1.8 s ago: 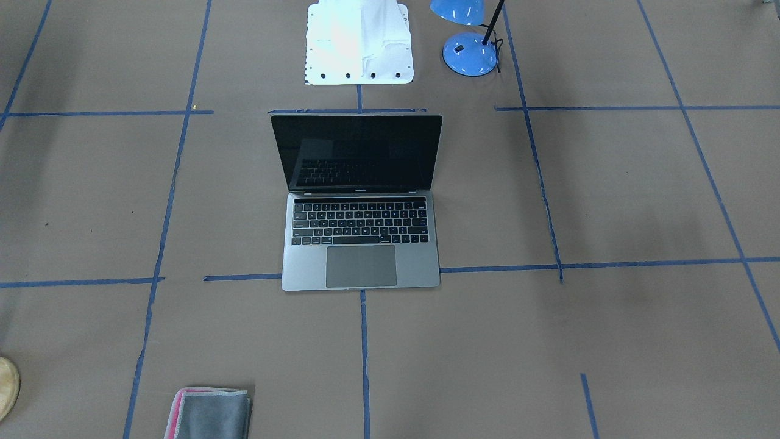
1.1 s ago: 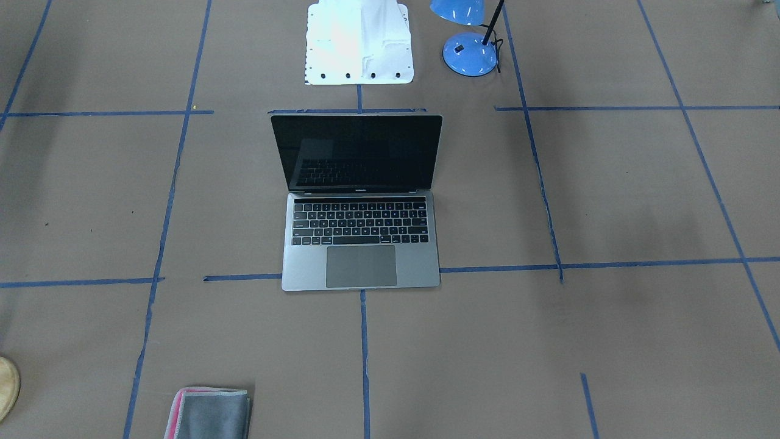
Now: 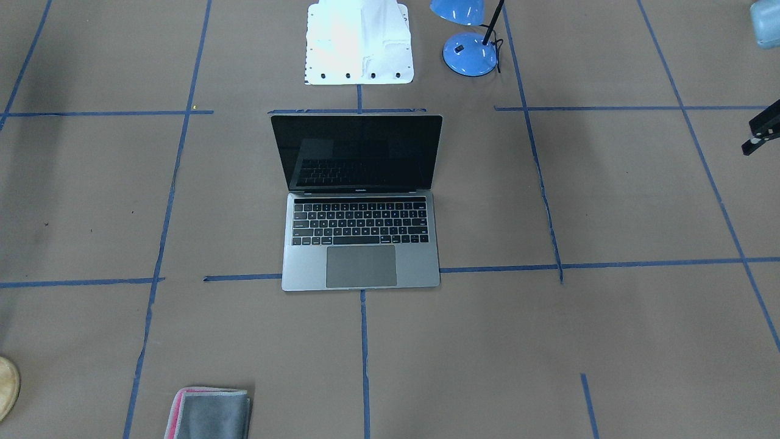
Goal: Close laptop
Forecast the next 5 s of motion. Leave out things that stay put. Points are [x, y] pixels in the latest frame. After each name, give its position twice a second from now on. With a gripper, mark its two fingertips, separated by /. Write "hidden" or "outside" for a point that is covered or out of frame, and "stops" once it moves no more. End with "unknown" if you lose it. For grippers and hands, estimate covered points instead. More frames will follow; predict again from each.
robot's left gripper: outside/[744, 153] [710, 174]/[666, 159] [624, 160]/[590, 141] [556, 137]/[524, 115] [501, 125]/[470, 104] [442, 110]/[429, 101] [421, 108]/[421, 108] [417, 112]/[417, 112] [414, 113]/[414, 113] [416, 117]/[416, 117] [422, 126]/[422, 126]
robot's right gripper: outside [43, 138]/[8, 157] [125, 113]/[96, 134] [199, 86]/[171, 110] [246, 77]/[221, 99] [274, 84]/[269, 89] [297, 90]/[297, 90] [298, 99]/[298, 99] [292, 109]/[292, 110] [284, 120]/[284, 120] [279, 126]/[279, 127]

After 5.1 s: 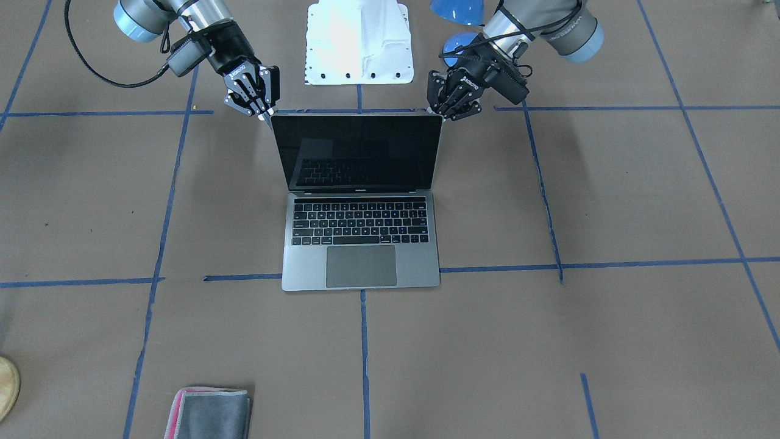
silver laptop: [360, 201] [360, 209] [360, 217] [360, 224] [360, 232] [360, 239] stops
robot's left gripper: [424, 129]/[424, 129] [423, 146]/[423, 145] [426, 159]/[426, 159] [427, 166]/[427, 166] [425, 173]/[425, 173] [425, 197]/[425, 196] [422, 223]/[422, 222] [424, 247]/[424, 247] [433, 251]/[420, 251] [463, 235]/[425, 237] [510, 198]/[466, 198]
robot's right gripper: [279, 127]/[279, 127] [280, 128]/[280, 128] [285, 136]/[284, 136] [297, 164]/[296, 164] [297, 185]/[297, 185] [301, 199]/[301, 200] [308, 216]/[308, 216] [308, 245]/[308, 245] [314, 249]/[309, 249] [311, 229]/[273, 225] [276, 210]/[229, 208]

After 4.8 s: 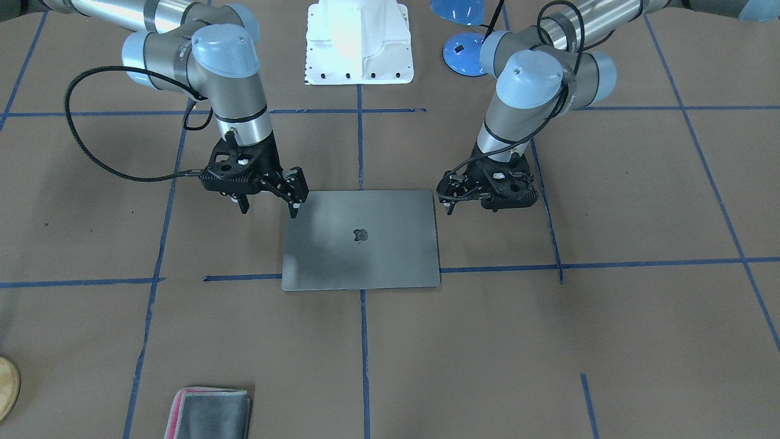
robot's left gripper: [490, 211]/[449, 213] [565, 183]/[519, 179] [682, 171]/[633, 162] outside/[737, 146] outside outside outside stops
robot's right gripper: [295, 215]/[249, 211] [214, 201]/[164, 205] [83, 181]/[29, 193] outside outside outside outside stops

